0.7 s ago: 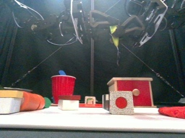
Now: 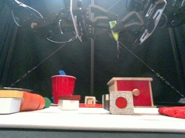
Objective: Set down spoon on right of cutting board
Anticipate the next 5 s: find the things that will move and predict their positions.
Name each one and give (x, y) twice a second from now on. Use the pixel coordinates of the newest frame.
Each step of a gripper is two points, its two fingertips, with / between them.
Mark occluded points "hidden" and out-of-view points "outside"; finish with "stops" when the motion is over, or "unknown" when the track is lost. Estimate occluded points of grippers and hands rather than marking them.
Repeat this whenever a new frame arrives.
spoon with yellow-green handle: (116, 37) (127, 47) (138, 58) (156, 73) (170, 78) (176, 87) (176, 97) (176, 105) (179, 106) (176, 106) (176, 106)
left gripper: (118, 18)/(117, 27) (112, 20)/(111, 30) (106, 23)/(105, 32) (103, 25)/(102, 34) (103, 25)/(102, 34) (103, 26)/(102, 35) (102, 27)/(101, 36) (100, 27)/(99, 36) (89, 29)/(89, 37) (86, 34)/(86, 42) (85, 35)/(86, 43)
right gripper: (113, 30)/(110, 36) (125, 43)/(122, 49) (137, 55)/(134, 61) (156, 73)/(154, 79) (171, 79)/(173, 85) (180, 89)/(183, 94) (179, 93)/(184, 97) (174, 93)/(184, 98) (162, 80)/(174, 90) (145, 60)/(152, 72) (133, 42)/(136, 56)

